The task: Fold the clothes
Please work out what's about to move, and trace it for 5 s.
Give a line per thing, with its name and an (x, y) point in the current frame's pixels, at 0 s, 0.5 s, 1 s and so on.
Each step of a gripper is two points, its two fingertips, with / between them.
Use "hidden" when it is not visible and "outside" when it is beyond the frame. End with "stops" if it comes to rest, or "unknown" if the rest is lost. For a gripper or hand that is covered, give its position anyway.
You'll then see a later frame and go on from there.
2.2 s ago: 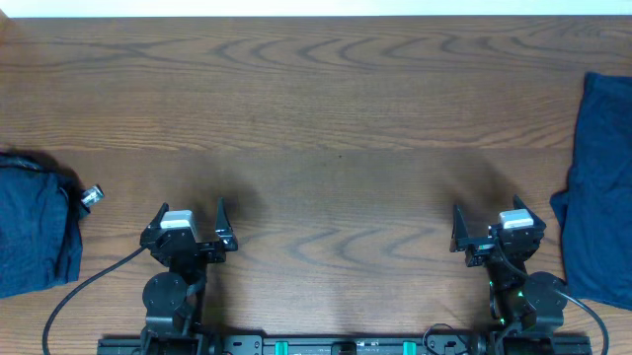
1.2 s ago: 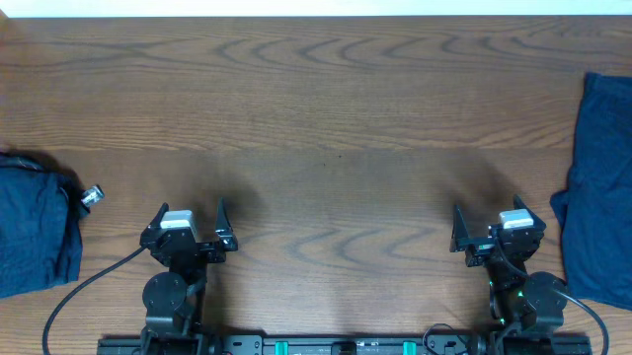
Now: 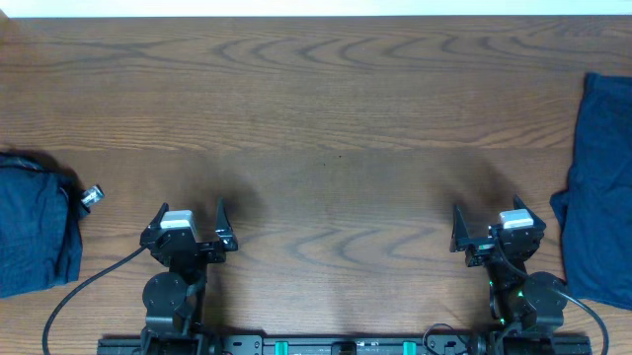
robot's left gripper: (168, 205)/(220, 201) (168, 205)/(220, 201) (171, 205)/(223, 202) (177, 171)/(230, 171) (207, 165)/(254, 170) (209, 166)/(256, 170) (209, 166)/(256, 170) (209, 170)/(256, 175) stops
robot's right gripper: (459, 204)/(514, 196) (459, 204)/(514, 196) (459, 204)/(514, 196) (459, 204)/(514, 196) (459, 204)/(514, 196) (454, 205)/(509, 195) (458, 185)/(512, 176) (454, 158)/(503, 159) (556, 152)/(604, 177) (613, 161)/outside (559, 174)/(589, 210)

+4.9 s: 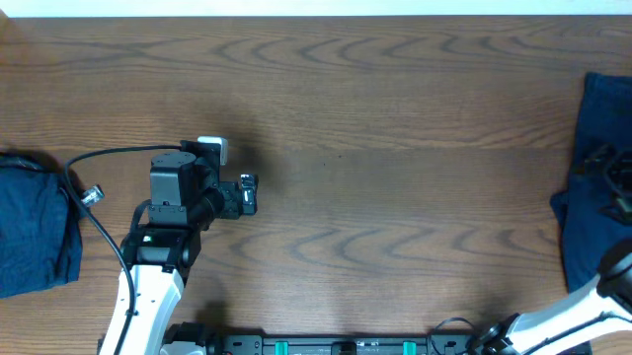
navy blue shorts: (606, 191) (606, 191) (606, 191) (602, 191) (567, 177) (451, 149) (375, 133) (357, 133) (357, 133) (356, 129) (355, 124)
robot's left gripper: (209, 174)/(256, 178) (209, 174)/(256, 178) (209, 173)/(256, 177) (209, 173)/(256, 177) (209, 173)/(256, 177) (209, 173)/(256, 177) (209, 173)/(256, 177) (213, 173)/(259, 177) (282, 186)/(320, 200) (336, 222)/(371, 246) (320, 205)/(358, 226)
robot's right gripper: (571, 173)/(600, 208) (564, 180)/(594, 216) (575, 186)/(599, 218) (575, 203)/(575, 203) (505, 161)/(505, 161) (398, 113)/(398, 113) (319, 94)/(329, 96) (401, 84)/(430, 102) (468, 104)/(501, 128) (464, 104)/(496, 126) (453, 105)/(484, 126)

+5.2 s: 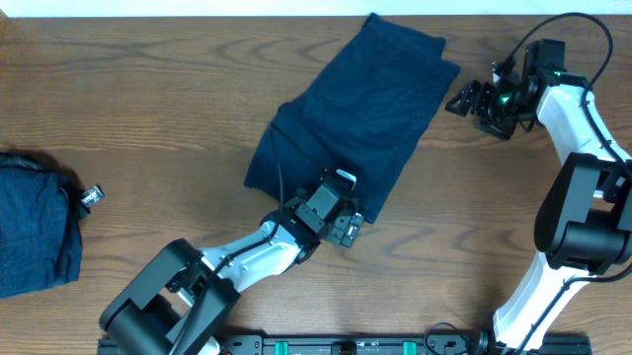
navy blue shorts: (354, 122) (331, 115) (308, 108) (291, 110) (287, 113) (286, 113) (287, 115) (288, 117) (285, 118) stops
robot's left gripper: (316, 199)/(354, 219) (308, 194)/(346, 213) (223, 172)/(264, 171) (195, 160)/(234, 150) (205, 153)/(245, 145) (205, 152)/(245, 145) (206, 155)/(245, 147) (208, 162)/(247, 155) (211, 201)/(251, 191) (223, 204)/(260, 192) (240, 194)/(241, 194)
robot's right gripper: (449, 107)/(475, 123) (461, 117)/(461, 117) (458, 120)/(458, 120) (391, 122)/(427, 127) (375, 109)/(409, 113) (382, 117)/(383, 117) (385, 120)/(385, 120) stops

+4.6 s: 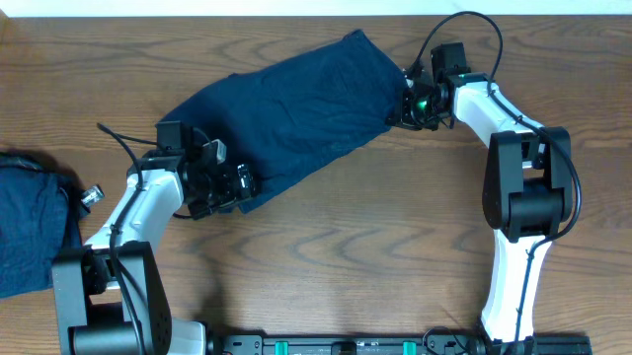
navy blue shorts: (284, 119) (283, 119) (289, 117) (303, 118) (373, 121) (493, 95) (473, 109) (452, 111) stops
robot's left gripper: (223, 201)/(260, 189) (237, 195)/(238, 194) (226, 181)/(226, 180) (211, 149)/(212, 148) (186, 104)/(187, 103) (157, 77)/(158, 77) (228, 102)/(233, 101) (308, 120)/(338, 116) (328, 147)/(358, 145) (335, 143)/(365, 142) (345, 140)/(360, 139)
robot's right gripper: (389, 122)/(389, 122) (389, 121)/(389, 121) (400, 115)/(400, 115) (416, 84)/(416, 84) (473, 32)/(473, 32) (535, 7)/(535, 7) (496, 12)/(496, 12) (487, 18)/(487, 18) stops

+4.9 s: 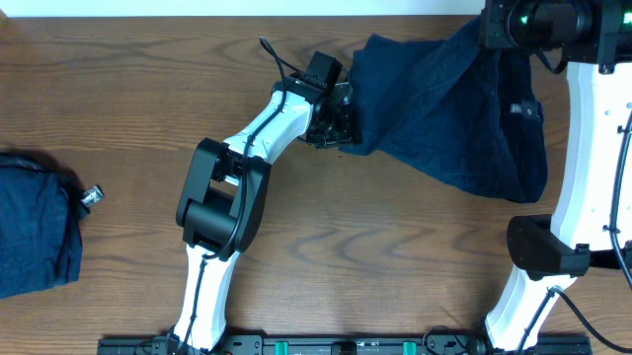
navy blue shorts: (455, 111) (455, 111) (452, 110) (391, 113) (337, 115) (338, 110) (338, 142) (363, 144) (389, 142) (409, 150) (417, 153)
robot's left gripper: (344, 140)/(361, 139) (354, 136)/(355, 136) (338, 121)/(339, 121) (242, 60)/(243, 60) (193, 67)/(194, 67) (148, 84)/(149, 84) (113, 77)/(115, 76) (200, 41)/(201, 41) (239, 64)/(240, 63) (280, 80)/(281, 80) (330, 120)/(332, 121)
robot's right gripper: (487, 22)/(487, 22) (487, 22)/(487, 22) (488, 20)/(488, 20) (488, 16)/(488, 16) (491, 5)/(491, 5) (538, 5)/(538, 5) (554, 41)/(554, 41) (510, 40)/(510, 40) (478, 52)/(478, 52) (506, 63)/(506, 63) (509, 69)/(509, 69)

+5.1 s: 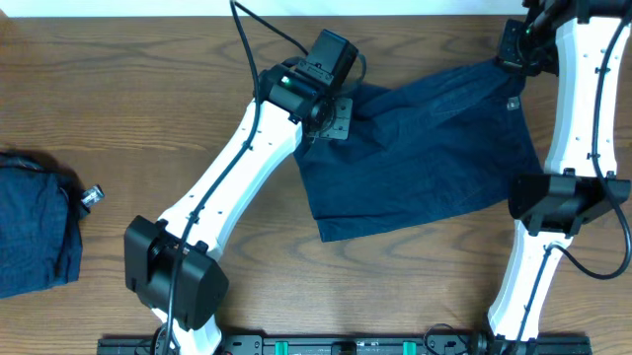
navy blue shorts: (418, 153) (432, 151) (432, 151) (432, 152) (434, 154) (434, 156) (434, 158) (430, 160) (429, 165) (427, 169) (423, 171)
robot's left gripper: (326, 122)/(327, 122) (318, 133)/(319, 133) (318, 133)/(319, 133) (318, 132)/(319, 132) (319, 131)/(320, 131) (322, 129)/(323, 129) (322, 129)/(323, 129) (323, 130)/(324, 131) (325, 168)/(326, 168) (318, 198)/(356, 207) (285, 154)/(329, 152)
robot's right gripper: (513, 69)/(513, 69) (542, 72)/(542, 72) (539, 71)/(539, 71) (533, 69)/(545, 73) (552, 71)/(552, 71) (566, 69)/(566, 69) (564, 66)/(574, 71) (576, 69)/(576, 69) (577, 68)/(577, 68) (569, 66)/(583, 72) (532, 85)/(548, 93)

